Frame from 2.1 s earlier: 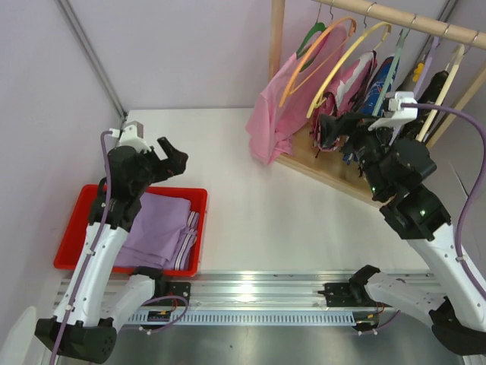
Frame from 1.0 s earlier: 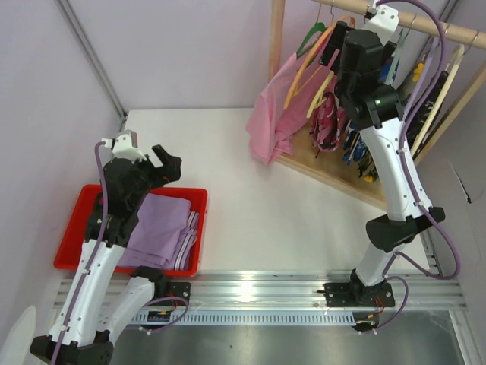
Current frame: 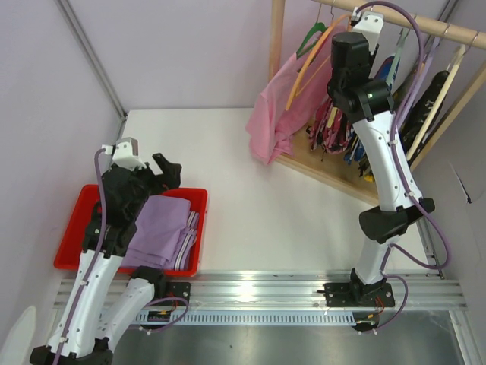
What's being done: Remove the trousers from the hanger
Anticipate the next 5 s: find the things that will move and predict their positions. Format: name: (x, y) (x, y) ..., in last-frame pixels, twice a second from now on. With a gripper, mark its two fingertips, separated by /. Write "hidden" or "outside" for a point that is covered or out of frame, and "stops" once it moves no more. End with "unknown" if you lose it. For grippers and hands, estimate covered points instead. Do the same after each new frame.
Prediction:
pink camouflage trousers: (340, 109) (340, 109) (340, 109) (340, 108) (341, 106) (339, 106) (339, 107) (337, 108) (327, 111) (327, 119) (339, 127)
yellow hanger: (356, 67) (353, 67) (352, 68) (352, 68) (351, 69) (349, 69) (349, 71) (347, 73) (340, 70) (347, 76) (362, 83)
robot's left gripper: (153, 171)/(179, 165) (151, 174)/(178, 170) (151, 175)/(178, 172) (151, 175)/(178, 172) (152, 177)/(179, 173) (151, 178)/(178, 174) (152, 179)/(179, 175) (152, 179)/(179, 175) (155, 178)/(182, 176) (174, 165)/(198, 170) (206, 140)/(226, 153)
robot's right gripper: (348, 66)/(361, 69) (342, 71)/(350, 73) (345, 75)/(353, 77) (340, 82)/(351, 84) (340, 89)/(351, 90) (339, 88)/(348, 90) (344, 95)/(346, 95) (346, 87)/(349, 88) (339, 78)/(343, 78) (354, 98)/(358, 98) (372, 118)/(377, 118)

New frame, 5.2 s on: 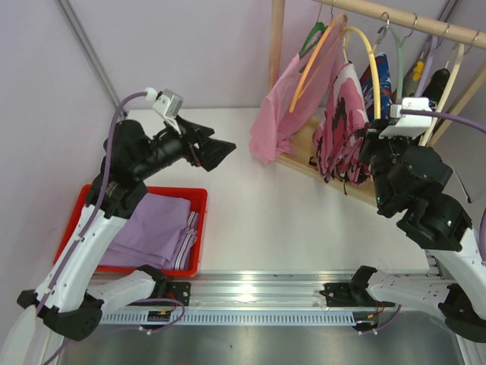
pink camouflage trousers: (342, 129) (318, 155) (326, 161) (334, 167) (346, 166) (338, 165) (297, 164) (261, 169) (262, 180) (251, 187) (229, 188)
yellow hanger: (367, 85) (339, 109) (351, 117) (364, 125) (373, 127) (364, 140) (321, 146) (278, 152) (268, 160) (253, 167) (229, 167)
robot's left gripper: (215, 131)/(235, 144) (263, 116)/(282, 129) (320, 115)/(338, 117) (370, 124)/(388, 120) (391, 116)/(392, 115) (383, 126)/(383, 125) (335, 161)/(336, 161) (286, 135)/(287, 135) (278, 147)/(278, 147) (257, 152)/(257, 151) (220, 150)/(220, 149)
robot's right gripper: (370, 122)/(374, 122) (355, 148)/(359, 148) (362, 162)/(365, 161) (376, 172)/(379, 172) (380, 175)/(383, 174) (355, 173)/(387, 160) (356, 166)/(384, 155) (306, 164)/(321, 153) (268, 175)/(281, 161) (274, 167)/(291, 154) (264, 163)/(283, 151)

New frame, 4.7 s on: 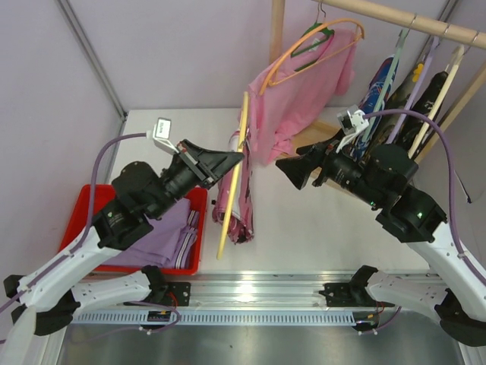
pink camouflage trousers: (235, 192) (223, 184) (220, 176) (220, 173) (221, 174) (221, 173) (225, 174) (231, 176) (236, 160) (229, 147) (223, 145)
yellow hanger: (234, 172) (224, 162) (221, 153) (220, 149) (221, 148) (221, 145) (226, 145) (231, 146) (239, 131) (231, 119) (226, 118)
robot's left gripper: (241, 153)/(241, 153) (219, 146)/(219, 145) (222, 133)/(223, 133) (221, 127)/(221, 127) (223, 127)/(223, 126) (220, 123)/(220, 122) (222, 123)/(223, 122) (211, 128)/(221, 110) (205, 167)/(229, 171) (220, 177)/(247, 186) (221, 166)/(246, 172)
robot's right gripper: (277, 161)/(296, 149) (244, 173)/(262, 159) (224, 168)/(243, 149) (222, 167)/(238, 152) (227, 162)/(236, 155) (233, 159)/(239, 155) (236, 158)/(238, 157) (243, 160)/(245, 158) (250, 144)/(253, 143) (241, 132)/(244, 131) (238, 132)/(241, 131)

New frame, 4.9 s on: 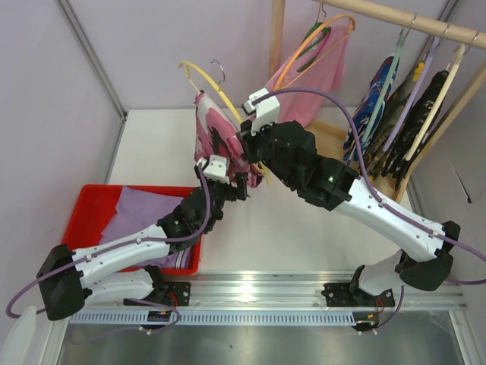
pink camouflage trousers: (223, 144) (222, 146) (224, 147) (222, 149) (224, 146) (225, 144) (229, 142) (223, 145) (205, 151) (193, 168) (185, 173)
yellow hanger: (226, 118) (226, 118) (226, 118) (225, 123) (227, 119) (229, 118) (230, 117) (226, 116) (209, 119) (194, 133) (186, 141)
robot's left gripper: (221, 166)/(246, 172) (217, 172)/(245, 179) (212, 177)/(239, 184) (218, 171)/(244, 174) (220, 163)/(240, 165) (217, 157)/(242, 160) (231, 152)/(240, 153) (225, 144)/(226, 144) (203, 146)/(204, 146) (188, 162)/(189, 162) (186, 169)/(187, 169)
robot's right gripper: (238, 133)/(240, 131) (239, 132)/(241, 130) (238, 133)/(240, 131) (236, 137)/(239, 135) (239, 134)/(242, 133) (239, 133)/(242, 132) (239, 134)/(242, 132) (237, 133)/(240, 132) (224, 139)/(226, 138) (211, 153)/(213, 152) (210, 163)/(213, 162)

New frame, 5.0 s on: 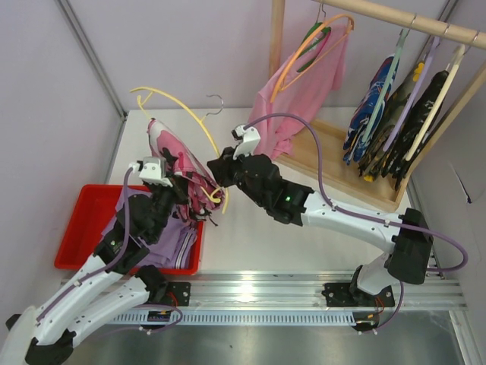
pink camouflage trousers: (185, 173) (189, 172) (192, 172) (194, 174) (196, 175) (194, 177) (194, 180) (195, 176) (189, 173) (175, 172) (192, 169)
yellow hanger: (185, 141) (193, 141) (198, 140) (196, 142) (194, 144) (190, 147) (193, 149) (203, 153) (210, 169) (216, 189) (233, 199)
robot's left gripper: (185, 169)/(186, 169) (193, 170)/(194, 170) (197, 166)/(198, 167) (197, 169)/(198, 169) (198, 162)/(199, 162) (195, 163)/(197, 163) (196, 166)/(198, 166) (196, 166)/(198, 166) (171, 146)/(173, 146) (158, 142)/(160, 142) (180, 140)/(181, 140)
robot's right gripper: (210, 162)/(212, 162) (218, 167)/(221, 167) (227, 165)/(229, 165) (221, 163)/(224, 162) (215, 160)/(218, 159) (214, 160)/(216, 158) (221, 162)/(224, 161) (231, 173)/(233, 172) (244, 190)/(245, 189) (255, 204)/(257, 203) (268, 210)/(270, 209)

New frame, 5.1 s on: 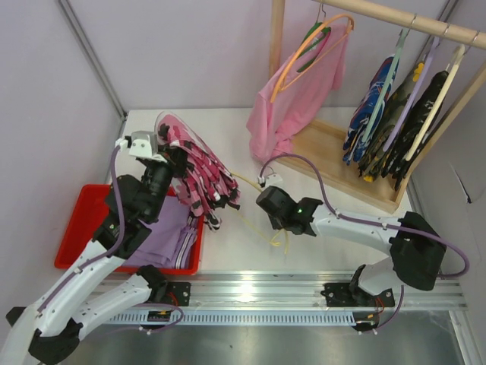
pink camouflage trousers: (197, 169) (199, 152) (201, 149) (199, 142) (194, 151) (171, 178) (159, 198) (154, 201) (156, 209) (154, 219) (155, 219)
yellow hanger: (238, 202) (234, 239) (218, 256) (223, 215) (224, 208) (220, 216) (209, 219) (210, 206) (235, 165) (230, 160) (218, 151)
robot's left gripper: (183, 137)/(185, 138) (185, 120)/(186, 120) (188, 115)/(189, 115) (182, 115)/(184, 115) (176, 137)/(177, 137) (145, 186)/(146, 186) (131, 213)/(132, 212) (121, 230)/(121, 227) (121, 244)/(121, 224) (89, 240)/(85, 216) (135, 190)/(157, 170)
robot's right gripper: (277, 218)/(278, 217) (275, 248)/(276, 247) (259, 269)/(261, 268) (247, 238)/(248, 238) (250, 230)/(251, 230) (247, 234)/(248, 233) (238, 231)/(240, 230) (244, 220)/(245, 220) (269, 186)/(271, 185) (269, 182)/(270, 182) (263, 168)/(264, 167)

